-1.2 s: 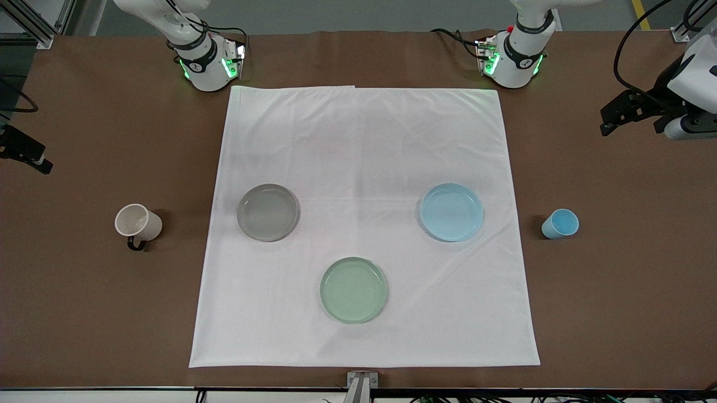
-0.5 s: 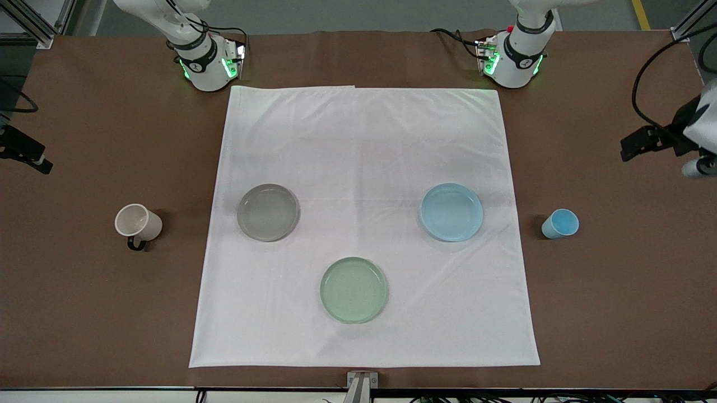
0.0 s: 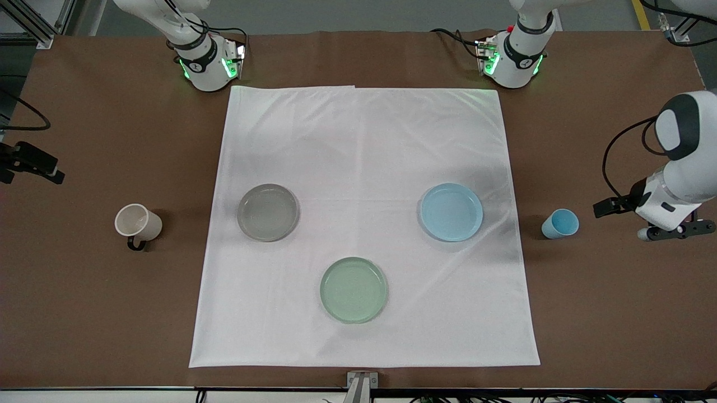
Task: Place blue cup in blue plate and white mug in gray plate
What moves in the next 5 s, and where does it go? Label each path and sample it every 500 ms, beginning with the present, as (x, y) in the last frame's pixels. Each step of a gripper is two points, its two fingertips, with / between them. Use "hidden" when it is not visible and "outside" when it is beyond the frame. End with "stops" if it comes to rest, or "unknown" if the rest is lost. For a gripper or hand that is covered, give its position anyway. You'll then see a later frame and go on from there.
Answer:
blue cup: (560, 224) (560, 224) (557, 224) (527, 221) (479, 214) (458, 209) stops
white mug with black handle: (138, 224) (138, 224) (138, 224) (138, 224) (138, 224) (143, 221) (154, 216) (165, 211) (206, 206) (258, 204) (265, 205)
robot's left gripper: (597, 214)/(633, 209) (571, 222)/(596, 218) (567, 219)/(572, 218) (543, 220)/(545, 220) (485, 209)/(486, 209) (461, 204)/(463, 203) (460, 221)/(482, 210) (527, 220)/(567, 208) (599, 184)/(649, 177) (609, 140)/(657, 138) (605, 136)/(653, 134)
robot's right gripper: (15, 180)/(61, 180) (69, 221)/(107, 221) (100, 250)/(133, 247) (113, 246)/(144, 244) (124, 244)/(143, 242) (126, 246)/(140, 245) (130, 246)/(136, 246) (128, 241)/(135, 240) (218, 225)/(225, 225) (252, 230)/(258, 231) (259, 228)/(265, 228)

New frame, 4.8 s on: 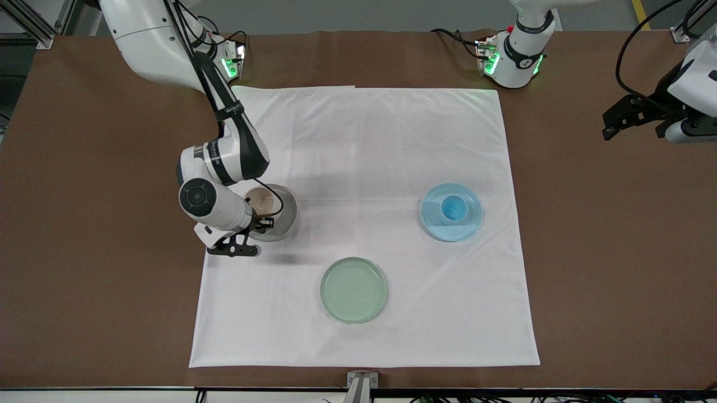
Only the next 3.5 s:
robot's left gripper: (607, 136)/(655, 134) (601, 135)/(648, 134) (603, 130)/(650, 128) (601, 129)/(649, 128) (598, 123)/(644, 123) (606, 123)/(654, 122) (605, 124)/(652, 122) (609, 128)/(657, 126)
robot's right gripper: (257, 228)/(263, 228) (260, 229)/(266, 229) (239, 210)/(264, 212) (122, 153)/(160, 155) (73, 153)/(111, 154) (29, 155)/(73, 157) (7, 156)/(54, 158) (1, 155)/(48, 158)

